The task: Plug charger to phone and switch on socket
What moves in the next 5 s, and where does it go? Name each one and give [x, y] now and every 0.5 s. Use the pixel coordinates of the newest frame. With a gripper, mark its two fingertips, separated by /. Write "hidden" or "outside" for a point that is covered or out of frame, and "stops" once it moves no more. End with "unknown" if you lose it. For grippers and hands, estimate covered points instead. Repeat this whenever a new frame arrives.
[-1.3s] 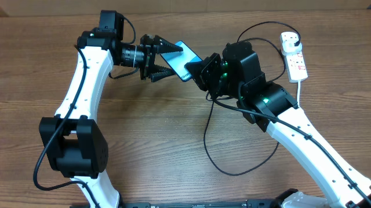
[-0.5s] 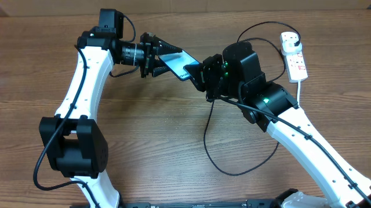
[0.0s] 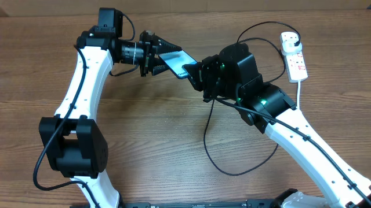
Galaxy smartphone: [178, 63] [178, 63] [178, 62] [179, 62] [179, 62] [173, 62] [151, 81] [147, 79] [154, 96] [159, 107] [147, 103]
robot's left gripper: [178, 63]/[180, 51] [178, 62]/[180, 51] [178, 61]/[180, 52] [178, 58]/[179, 55] [179, 57]/[179, 57] [168, 58]/[168, 58] [147, 74]/[147, 74] [145, 69]/[145, 69] [156, 86]/[156, 86] [161, 97]/[161, 97] [142, 100]/[142, 100]
robot's right gripper: [185, 70]/[185, 70] [184, 70]/[184, 70] [183, 70]/[184, 70] [182, 69]/[183, 70] [175, 64]/[177, 86] [183, 70]/[195, 97] [224, 79]/[247, 97] [233, 80]/[258, 97] [234, 81]/[259, 98] [234, 83]/[260, 99] [229, 89]/[255, 103]

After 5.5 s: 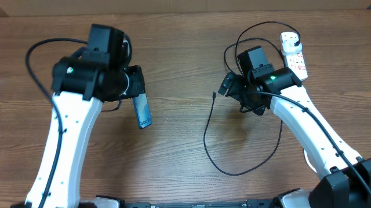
Galaxy smartphone: [140, 98] [150, 104] [155, 105] [156, 102] [156, 99] stops
robot's left gripper: [138, 87]/[138, 87] [149, 96]/[149, 96] [154, 94]/[155, 94] [154, 90]/[154, 90] [154, 88]/[154, 88] stops
robot's right gripper: [224, 90]/[249, 104] [223, 92]/[248, 106] [222, 87]/[247, 101] [221, 82]/[246, 95] [220, 81]/[245, 94] [220, 81]/[245, 94] [223, 80]/[248, 93] [220, 85]/[241, 95] [217, 83]/[232, 90] [209, 90]/[223, 95] [210, 90]/[220, 94]

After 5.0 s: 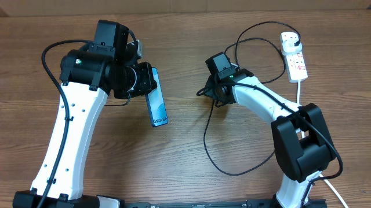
robot's right gripper: [210, 90]/[220, 94] [211, 94]/[220, 98] [211, 94]/[219, 98] [208, 94]/[219, 98] [204, 92]/[220, 98] [208, 93]/[223, 99] [211, 94]/[227, 100] [213, 94]/[226, 99] [209, 95]/[220, 99] [211, 96]/[220, 99] [212, 98]/[217, 99]

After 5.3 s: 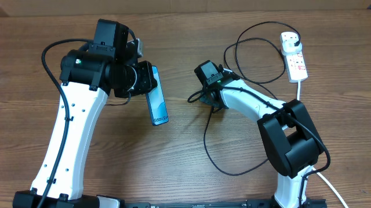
Galaxy smartphone: [156, 95] [155, 96] [155, 96] [158, 92] [155, 62] [147, 58] [152, 56] [165, 57] [171, 59] stops
black charger cable plug: [214, 95] [213, 95] [214, 95] [224, 87] [213, 90] [203, 98] [189, 111] [188, 109] [186, 105] [182, 102] [179, 99]
robot's left gripper: [153, 85]/[153, 85] [153, 86]/[153, 86] [153, 86]/[153, 86] [156, 81]/[156, 81] [150, 51]/[150, 51] [138, 46]/[138, 46] [151, 43]/[151, 43] [161, 44]/[161, 44] [173, 48]/[173, 48] stops
robot's right gripper: [212, 98]/[216, 99] [215, 98]/[215, 98] [217, 99]/[217, 99] [226, 86]/[226, 86] [213, 92]/[213, 92] [203, 107]/[203, 107] [191, 119]/[191, 119] [191, 115]/[191, 115] [189, 109]/[189, 109] [187, 106]/[187, 106] [182, 106]/[182, 106]

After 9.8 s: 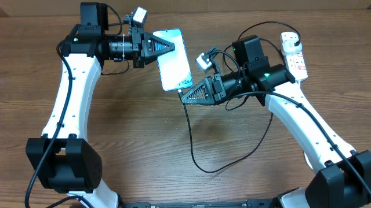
Galaxy smartphone: [173, 60] [173, 60] [173, 60] [173, 60] [172, 59] [170, 58] [169, 58] [168, 57] [167, 56] stops
black charger cable plug: [181, 94] [180, 93] [180, 93] [179, 93] [178, 92] [177, 91] [177, 91] [176, 90] stops
robot's right gripper: [184, 101]/[184, 101] [183, 100]/[183, 100] [182, 100]/[182, 100] [182, 99]/[182, 99] [181, 98]/[181, 98] [179, 96]/[179, 96] [179, 94]/[179, 94] [178, 93]/[178, 93] [178, 91]/[178, 91] stops

